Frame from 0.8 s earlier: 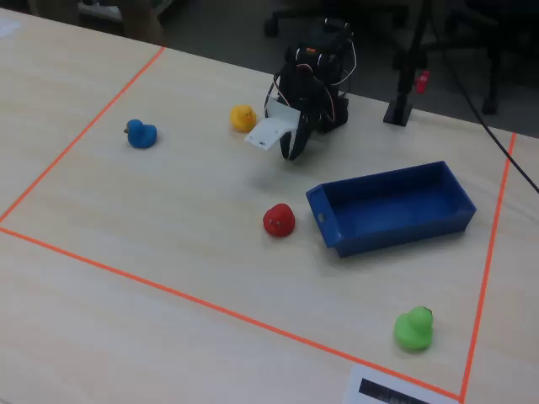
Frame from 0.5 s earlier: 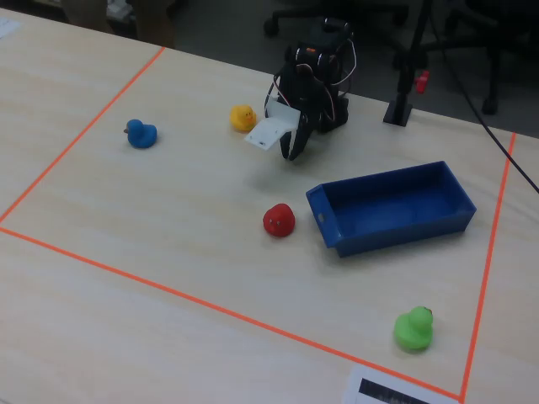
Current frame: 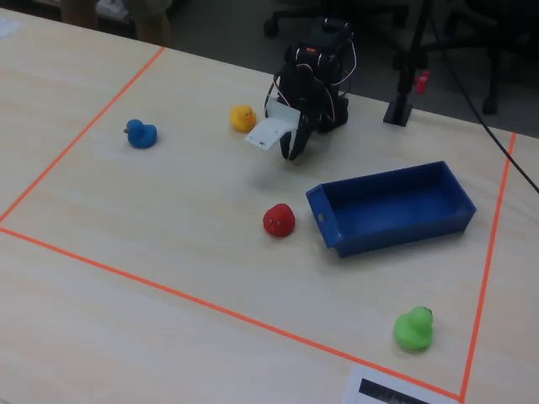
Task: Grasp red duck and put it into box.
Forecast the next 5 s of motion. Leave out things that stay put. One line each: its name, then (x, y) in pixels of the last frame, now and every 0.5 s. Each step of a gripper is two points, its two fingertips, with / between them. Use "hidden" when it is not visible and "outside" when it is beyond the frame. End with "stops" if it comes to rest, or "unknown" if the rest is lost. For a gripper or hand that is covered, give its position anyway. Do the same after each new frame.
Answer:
red duck: (279, 221) (279, 221) (279, 221) (279, 221) (279, 221) (279, 221) (279, 222) (280, 222) (283, 204) (332, 177) (395, 177)
black robot gripper: (286, 159)/(291, 160) (286, 159)/(291, 160) (286, 159)/(291, 160) (286, 159)/(292, 161) (286, 159)/(295, 162) (280, 179)/(296, 185) (275, 198)/(298, 207) (270, 218)/(300, 229) (275, 201)/(293, 212) (326, 177)/(339, 187) (391, 168)/(416, 177)

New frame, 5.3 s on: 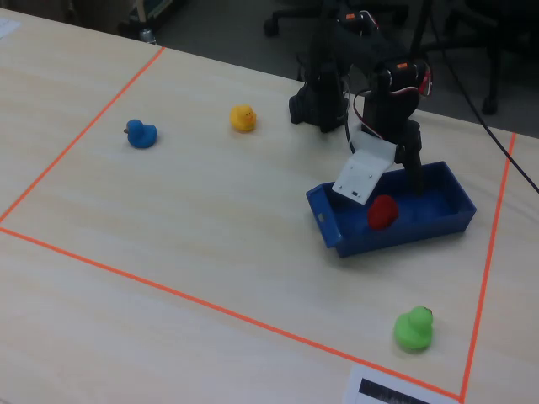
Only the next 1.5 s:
red duck: (382, 212) (363, 216) (348, 220) (348, 220)
black robot gripper: (381, 184)/(419, 196) (322, 177)/(342, 183) (277, 169)/(282, 170) (286, 159)/(292, 160)

